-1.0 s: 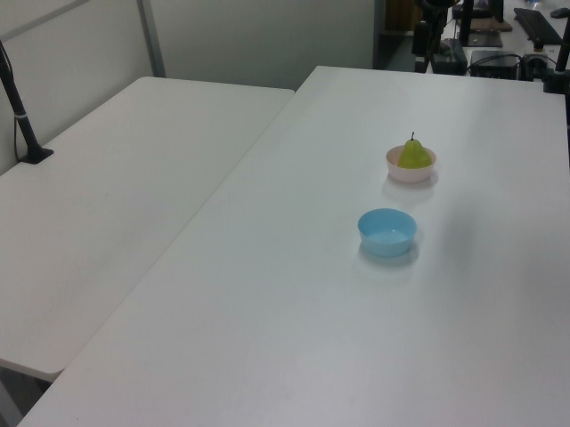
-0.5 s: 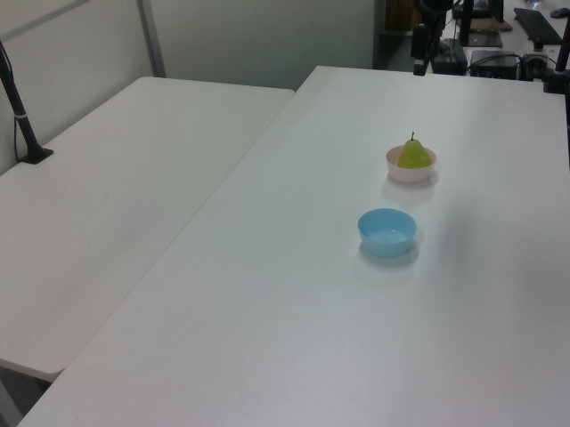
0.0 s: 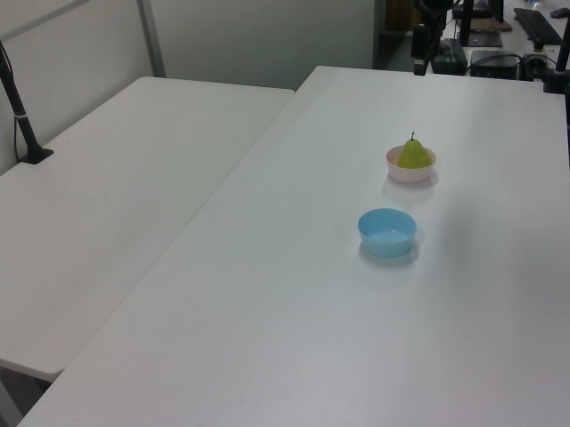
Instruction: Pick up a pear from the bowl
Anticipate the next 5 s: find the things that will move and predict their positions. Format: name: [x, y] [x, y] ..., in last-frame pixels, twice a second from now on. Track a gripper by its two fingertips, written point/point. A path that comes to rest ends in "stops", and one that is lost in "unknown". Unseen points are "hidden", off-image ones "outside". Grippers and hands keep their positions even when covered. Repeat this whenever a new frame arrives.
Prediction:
green pear: [414, 157] [414, 157] [414, 157] [414, 157] [414, 157] [414, 157] [414, 156] [415, 147] [416, 128] [425, 110] [428, 109]
gripper: [432, 56]/[420, 75] [436, 55]/[428, 73] [432, 72]/[428, 90] [427, 110]/[424, 129] [419, 135]/[417, 152] [416, 145]/[414, 162] [415, 152]/[414, 166] [414, 151]/[414, 164] [417, 126]/[416, 138] [424, 99]/[422, 111] [426, 108]/[423, 120]

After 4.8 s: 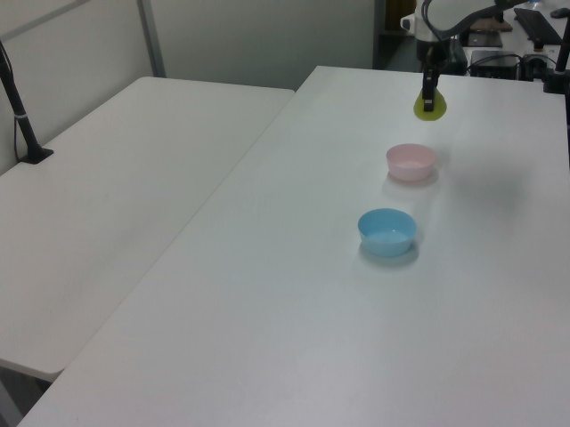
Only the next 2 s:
green pear: [430, 105] [425, 114] [422, 121] stops
gripper: [431, 99]/[429, 110] [425, 116]/[421, 127] [422, 98]/[417, 116] [408, 77]/[398, 96] [426, 64]/[413, 84]

